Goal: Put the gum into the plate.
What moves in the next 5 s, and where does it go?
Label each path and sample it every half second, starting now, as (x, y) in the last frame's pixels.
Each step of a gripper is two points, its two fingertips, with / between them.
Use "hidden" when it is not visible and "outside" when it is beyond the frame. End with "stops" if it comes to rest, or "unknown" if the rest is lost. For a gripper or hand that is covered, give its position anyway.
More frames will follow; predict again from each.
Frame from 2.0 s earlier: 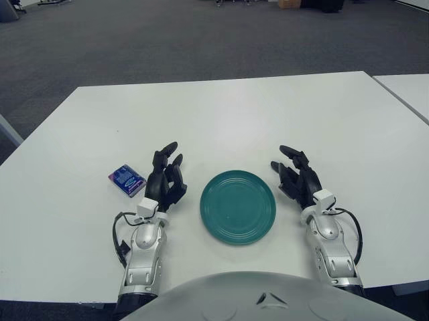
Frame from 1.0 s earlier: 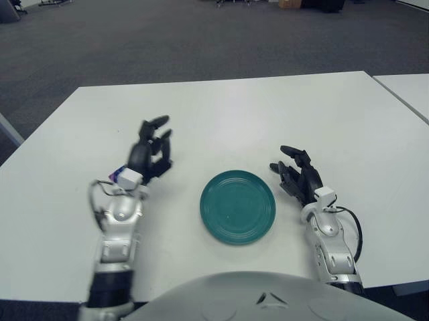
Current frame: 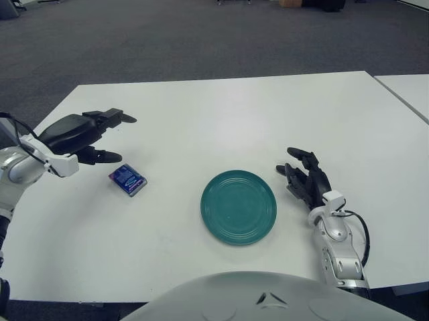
blue and purple gum pack: (127, 181) (127, 181) (128, 179) (131, 176) (134, 172) (135, 171) (139, 167) (141, 166) (139, 170) (146, 172) (155, 166)
left gripper: (121, 159)/(136, 120) (117, 174)/(136, 138) (114, 186)/(133, 151) (119, 188)/(134, 155) (123, 189)/(136, 158) (129, 185)/(139, 158) (133, 177)/(141, 155) (133, 173)/(144, 154) (132, 174)/(147, 155) (137, 175)/(154, 156) (144, 169)/(161, 149)

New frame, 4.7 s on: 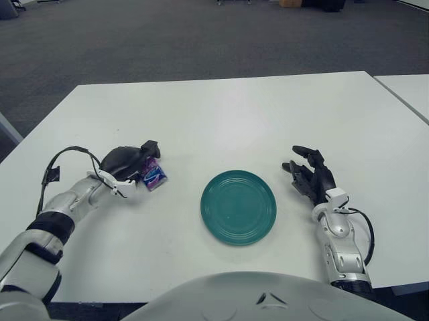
blue and purple gum pack: (151, 173) (158, 162) (167, 155) (187, 167) (205, 179) (221, 190) (228, 189) (236, 191) (241, 188) stops
left gripper: (141, 175)/(158, 156) (146, 165)/(163, 144) (154, 159)/(170, 137) (174, 169)/(191, 147) (191, 179)/(211, 159) (205, 186)/(227, 171) (213, 187)/(234, 172) (222, 192)/(241, 170) (232, 198)/(246, 156) (232, 199)/(242, 144) (225, 190)/(227, 134)

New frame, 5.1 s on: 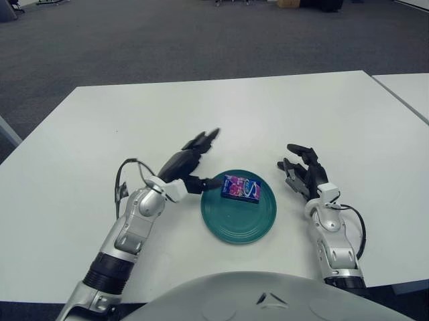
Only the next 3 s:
left gripper: (221, 183)/(219, 129) (185, 154)/(178, 130) (161, 159)/(170, 146) (163, 164)/(177, 152) (165, 169)/(181, 157) stops

